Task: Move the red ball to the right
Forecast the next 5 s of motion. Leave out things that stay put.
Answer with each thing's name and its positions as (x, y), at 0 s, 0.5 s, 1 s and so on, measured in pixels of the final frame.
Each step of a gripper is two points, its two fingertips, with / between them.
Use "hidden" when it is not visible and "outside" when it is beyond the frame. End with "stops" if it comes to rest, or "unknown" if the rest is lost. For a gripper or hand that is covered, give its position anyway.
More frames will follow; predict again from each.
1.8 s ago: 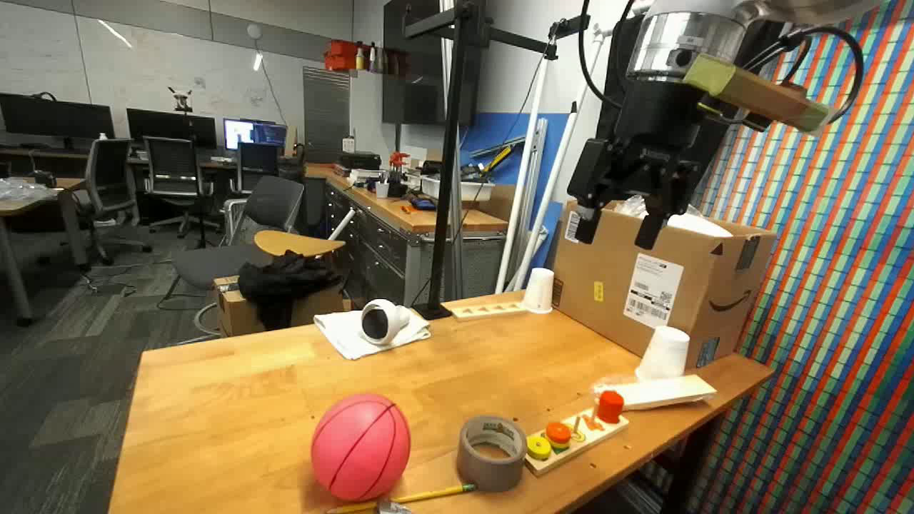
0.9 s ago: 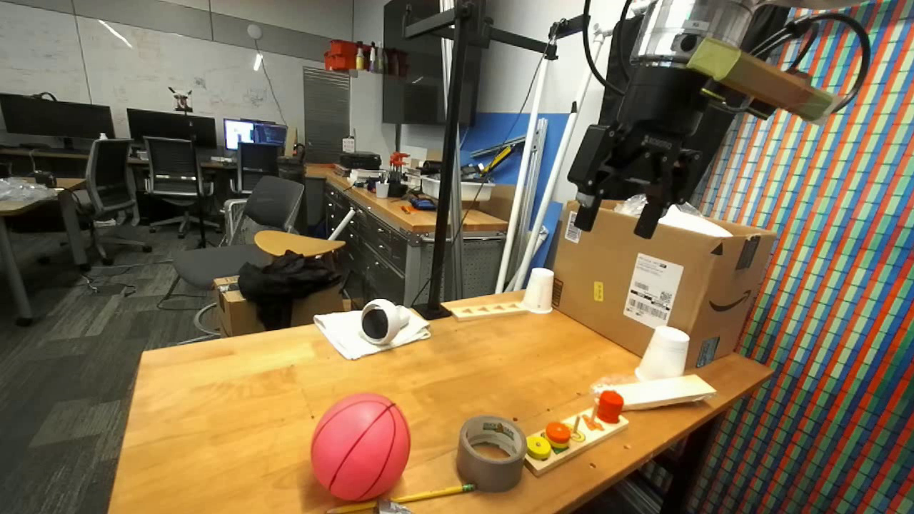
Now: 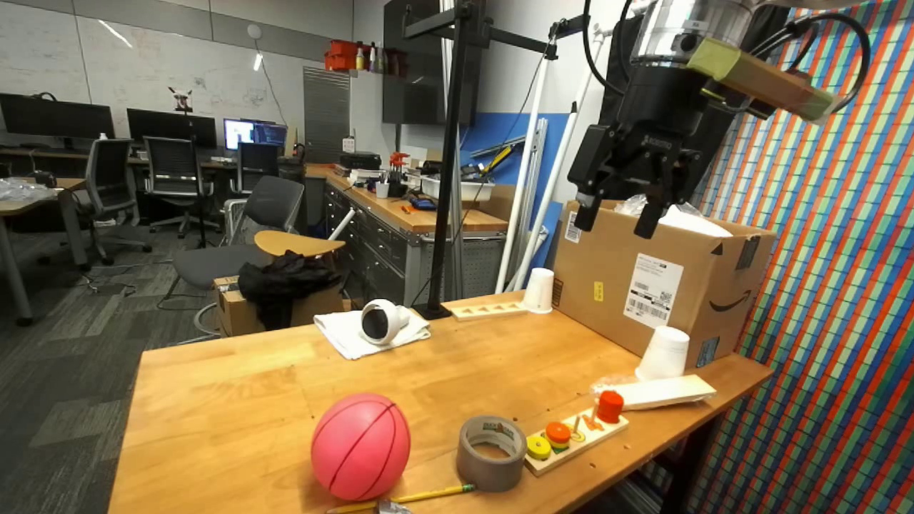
gripper: (641, 234)/(586, 229) (641, 234)/(586, 229) (641, 234)/(586, 229) (641, 234)/(586, 229) (641, 234)/(586, 229) (641, 234)/(586, 229) (641, 234)/(586, 229) (627, 241)/(573, 238) (501, 289)/(438, 304) (346, 377)/(250, 415) (229, 462)/outside

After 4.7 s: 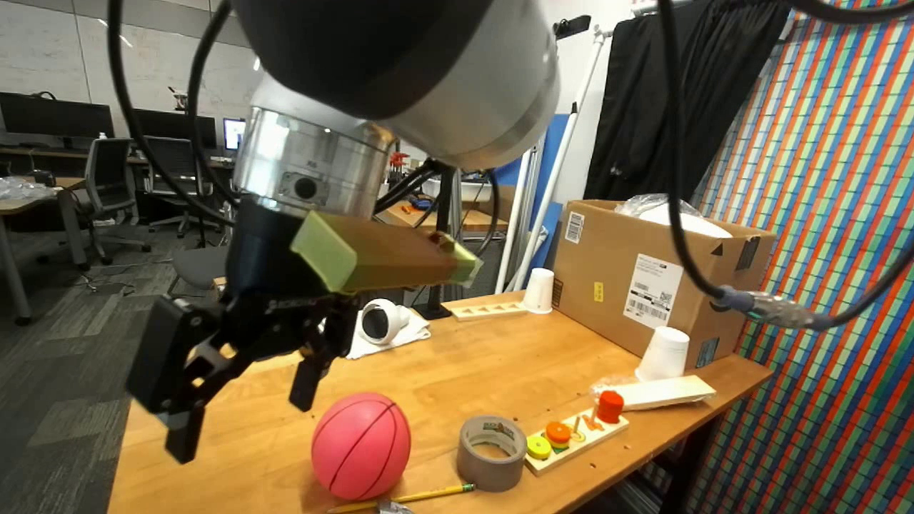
red ball: (361, 447) (361, 447) (361, 447) (394, 417) (437, 389) (495, 379) (551, 370) (563, 362) (513, 357) (476, 356) (474, 356)
gripper: (296, 407)/(186, 454) (229, 481)/outside (274, 501)/outside (357, 437)/(302, 455) (450, 292)/(415, 304) (420, 308)/(374, 337) (427, 371)/(378, 413) (449, 383)/(404, 419) (455, 366)/(409, 393) (441, 332)/(398, 359) (419, 281)/(381, 306)

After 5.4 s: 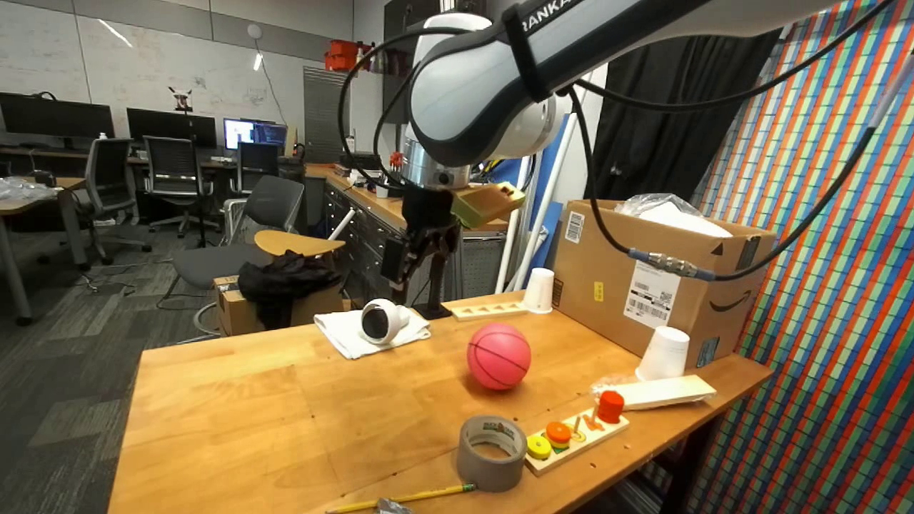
red ball: (498, 357) (544, 359) (558, 366) (533, 374) (519, 377) (513, 372) (513, 357) (534, 363) (560, 362) (584, 346) (588, 328)
gripper: (435, 280)/(402, 301) (477, 288)/(451, 307) (494, 309)/(469, 325) (508, 334)/(482, 349) (496, 341)/(469, 357) (471, 344)/(444, 368) (508, 372)/(480, 394) (506, 386)/(476, 404) (540, 394)/(513, 411) (616, 301)/(598, 325) (598, 277)/(574, 305)

